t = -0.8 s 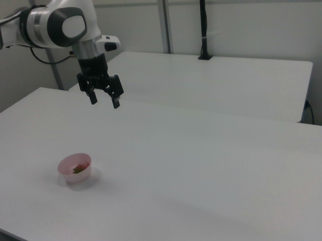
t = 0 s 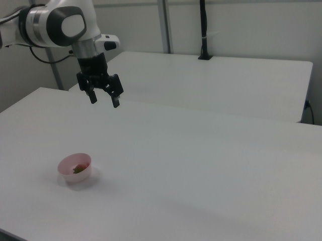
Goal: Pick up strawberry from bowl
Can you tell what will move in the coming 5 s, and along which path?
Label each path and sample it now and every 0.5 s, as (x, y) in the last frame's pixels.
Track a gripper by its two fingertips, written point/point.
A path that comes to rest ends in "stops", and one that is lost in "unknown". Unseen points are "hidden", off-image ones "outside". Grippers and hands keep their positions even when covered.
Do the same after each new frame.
red strawberry: (80, 169) (80, 169) (80, 169) (78, 169) (76, 170) (76, 170) (76, 170) (75, 170) (74, 171) (73, 166) (71, 150)
gripper: (117, 106)/(96, 103) (109, 119)/(88, 117) (92, 147)/(71, 148) (91, 163)/(72, 166) (89, 170)/(70, 174) (93, 156)/(72, 162) (86, 151)/(65, 157) (83, 164)/(63, 172) (84, 169)/(67, 176) (82, 172)/(70, 177) (80, 165)/(70, 169)

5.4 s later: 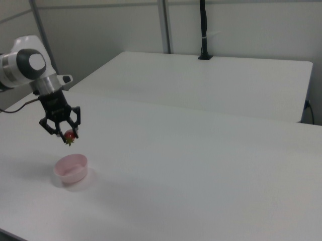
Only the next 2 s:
red strawberry: (70, 137) (103, 146) (135, 155) (145, 159) (146, 160)
gripper: (77, 139)/(67, 143) (124, 144)/(114, 146) (147, 161)/(137, 162) (153, 136)/(134, 136) (134, 112)/(116, 110)

